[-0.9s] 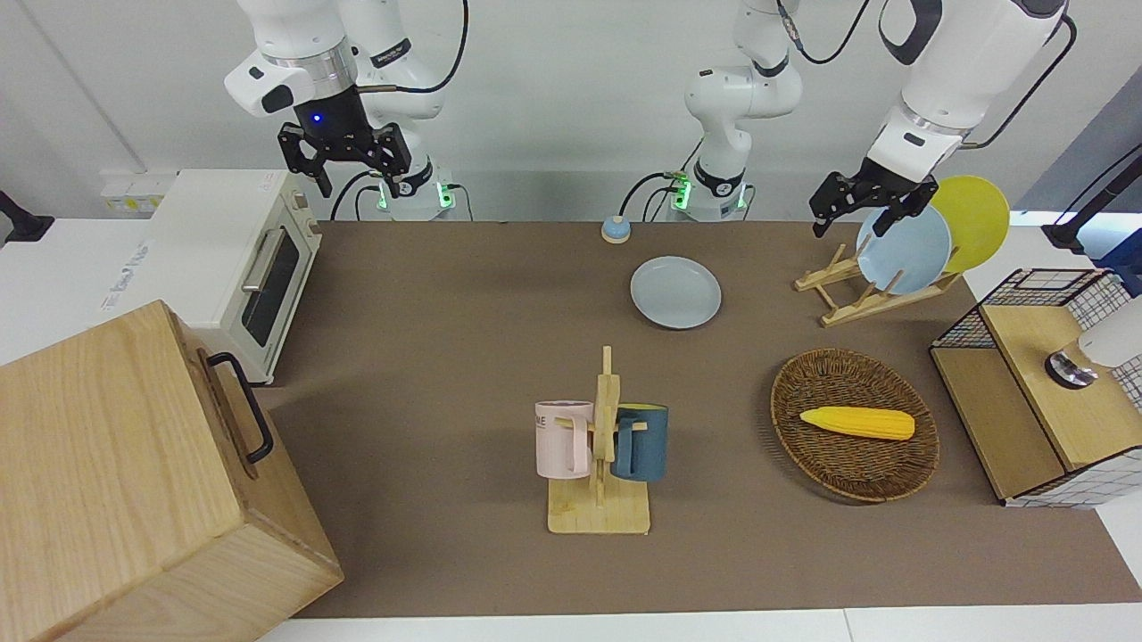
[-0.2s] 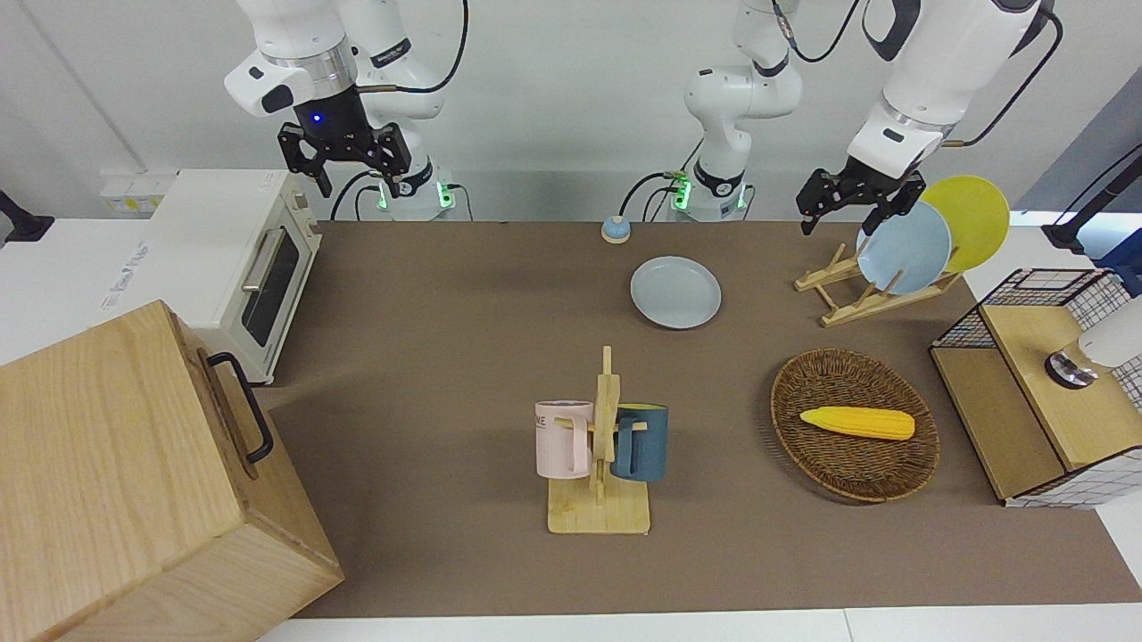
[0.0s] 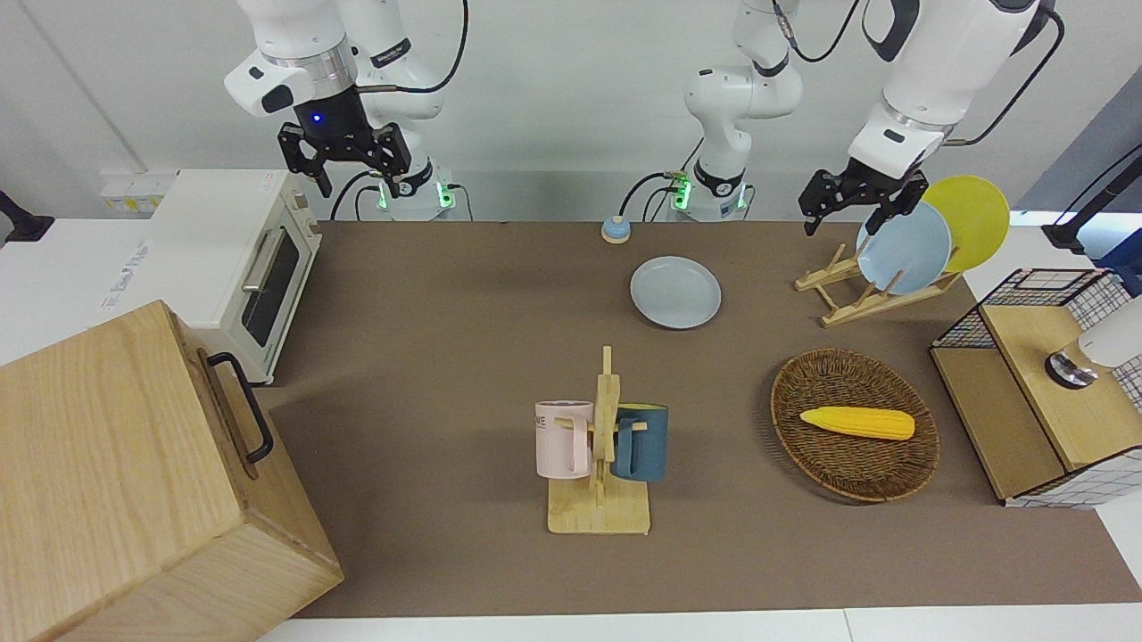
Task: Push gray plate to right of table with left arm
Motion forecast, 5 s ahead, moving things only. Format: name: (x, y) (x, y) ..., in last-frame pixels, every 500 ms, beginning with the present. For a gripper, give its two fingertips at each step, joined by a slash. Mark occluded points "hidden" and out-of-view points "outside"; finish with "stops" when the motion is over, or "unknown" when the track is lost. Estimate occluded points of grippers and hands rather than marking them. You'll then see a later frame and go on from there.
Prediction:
gray plate: (676, 292) (676, 292) (676, 292) (676, 292) (676, 292) (676, 292) (676, 292) (676, 292) (676, 292) (668, 295) (639, 293)
robot's left gripper: (811, 230)/(867, 230) (796, 246)/(849, 244) (761, 276)/(807, 275) (736, 268)/(775, 267) (719, 261)/(756, 260) (712, 267)/(747, 264) (703, 280)/(737, 277) (704, 288)/(728, 285) (710, 289)/(719, 287) (706, 286)/(707, 286) (673, 281)/(674, 280)

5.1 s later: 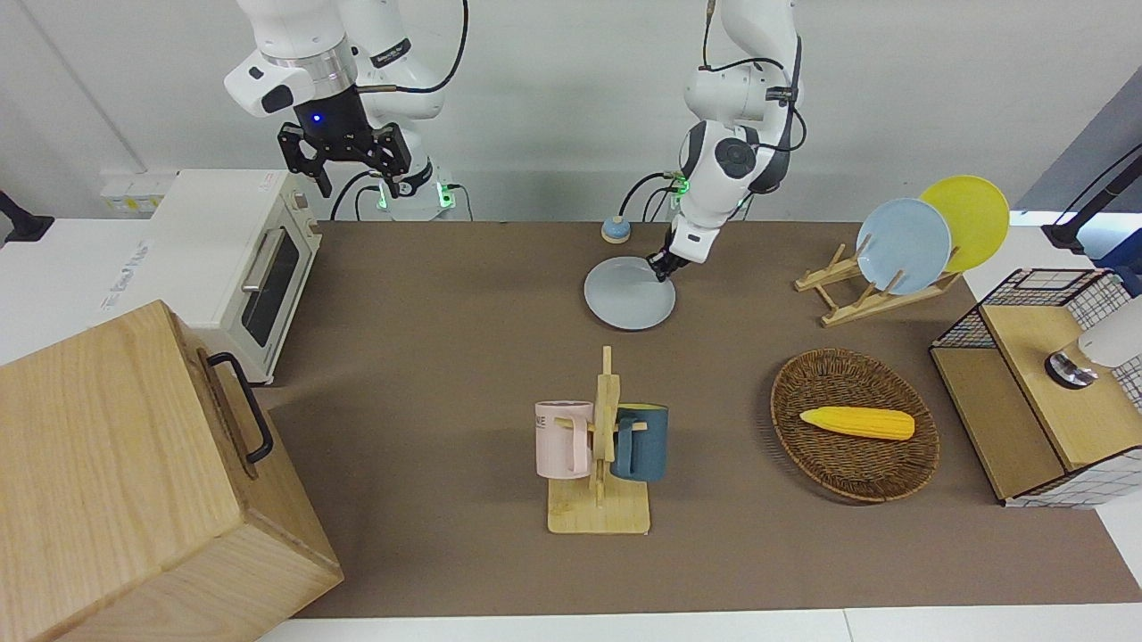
gray plate: (630, 292) (597, 292) (562, 296) (537, 298) (521, 300) stops
robot's left gripper: (660, 278)/(661, 278) (633, 278)/(634, 277) (596, 281)/(597, 281) (571, 283)/(572, 282) (551, 286)/(553, 285) (545, 288)/(550, 287) (534, 293)/(564, 284) (546, 282)/(581, 270) (619, 272)/(659, 262) (712, 280)/(757, 277) (782, 271)/(832, 270)

